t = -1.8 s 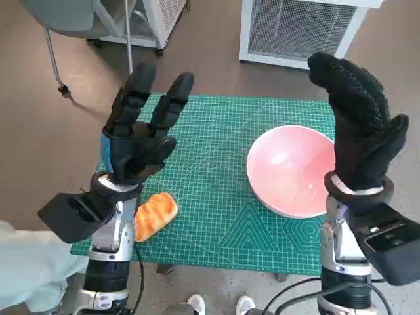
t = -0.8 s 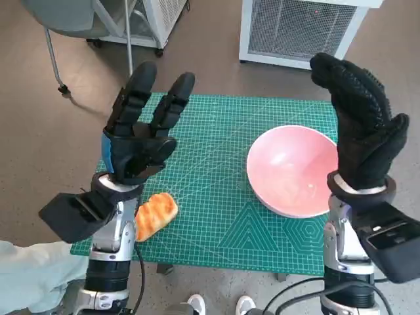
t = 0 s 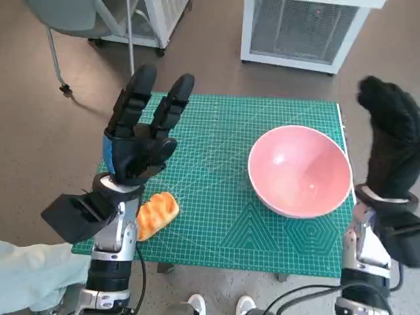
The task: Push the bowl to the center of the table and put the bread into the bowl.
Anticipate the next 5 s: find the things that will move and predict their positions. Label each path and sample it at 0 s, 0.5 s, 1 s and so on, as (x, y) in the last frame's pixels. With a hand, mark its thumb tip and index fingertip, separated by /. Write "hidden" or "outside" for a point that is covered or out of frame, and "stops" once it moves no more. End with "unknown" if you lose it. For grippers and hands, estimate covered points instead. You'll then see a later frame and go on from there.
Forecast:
pink bowl: (298, 171) (298, 171) (298, 171) (284, 169) (267, 167) (252, 165) (245, 165) (239, 165) stops
left robot hand: (174, 142)/(149, 68) (173, 141)/(148, 68) (173, 141)/(147, 69) (169, 144)/(143, 74) (165, 150)/(139, 79) (162, 154)/(135, 84) (160, 154)/(132, 85) (158, 155)/(132, 87) (149, 177)/(145, 111) (139, 220)/(159, 156) (150, 248)/(170, 183)
right robot hand: (419, 135)/(364, 83) (410, 145)/(366, 109) (399, 155)/(367, 135) (379, 148)/(349, 134) (356, 137)/(327, 125) (339, 126)/(309, 116) (345, 117)/(314, 107) (358, 106)/(321, 91) (392, 104)/(331, 65) (409, 120)/(332, 63) (402, 120)/(325, 64)

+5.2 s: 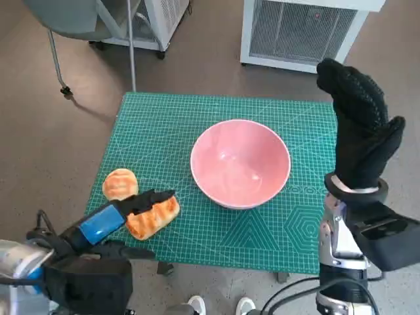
long bread roll: (152, 217) (152, 217) (150, 213) (148, 206) (144, 201) (148, 211) (159, 194) (182, 180) (210, 167) (237, 155) (246, 175)
left robot hand: (154, 255)/(173, 192) (161, 250)/(175, 194) (167, 236)/(173, 184) (165, 227)/(169, 177) (159, 211)/(171, 179) (163, 222)/(175, 194) (175, 208)/(187, 175) (198, 195)/(213, 165) (225, 184)/(243, 156) (251, 172)/(274, 148) (245, 178)/(280, 148)
right robot hand: (400, 119)/(323, 64) (398, 119)/(320, 66) (395, 122)/(318, 68) (393, 123)/(316, 69) (390, 125)/(314, 72) (390, 127)/(315, 73) (389, 128)/(314, 74) (392, 130)/(317, 76) (396, 132)/(321, 76) (400, 135)/(324, 77) (402, 137)/(325, 78)

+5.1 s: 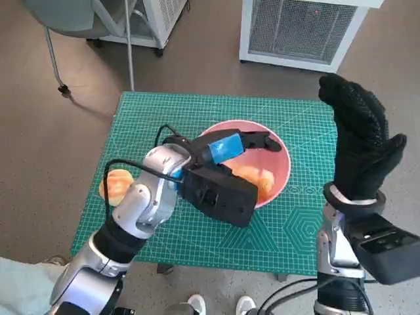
long bread roll: (247, 180) (246, 160) (242, 171) (241, 178) (245, 168) (240, 177) (241, 175) (242, 171) stops
round bread bun: (120, 187) (120, 187) (120, 187) (120, 187) (120, 187) (120, 187) (120, 187) (120, 187) (117, 187) (134, 166) (150, 145)
left robot hand: (241, 180)/(280, 148) (246, 184)/(280, 129) (178, 182)/(204, 117) (121, 183)/(142, 112) (110, 198)/(130, 132) (111, 203)/(131, 144) (115, 201)/(134, 154) (118, 201)/(136, 166) (119, 201)/(138, 171) (133, 183)/(154, 151) (148, 164)/(171, 131)
right robot hand: (402, 137)/(325, 79) (398, 137)/(323, 79) (393, 134)/(318, 77) (388, 130)/(313, 75) (386, 126)/(308, 75) (389, 125)/(309, 75) (392, 125)/(312, 73) (394, 126)/(312, 73) stops

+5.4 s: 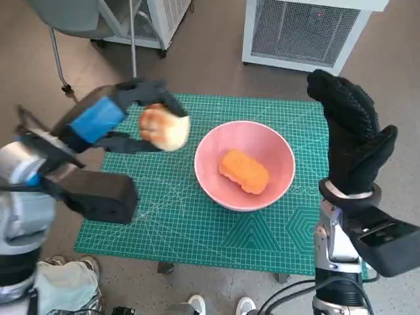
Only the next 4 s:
round bread bun: (164, 127) (220, 141) (241, 156) (244, 165) (247, 172) stops
left robot hand: (161, 148)/(185, 114) (212, 159)/(243, 135) (234, 173)/(265, 148) (239, 173)/(269, 133) (242, 163)/(268, 100) (204, 107)/(202, 6) (159, 96)/(125, 0) (158, 102)/(122, 5) (157, 107)/(120, 9)
right robot hand: (393, 129)/(314, 75) (394, 131)/(314, 77) (398, 133)/(317, 78) (399, 133)/(319, 77) (397, 131)/(319, 76) (399, 119)/(318, 65) (408, 92)/(317, 42) (401, 84)/(312, 35) (394, 77)/(307, 29)

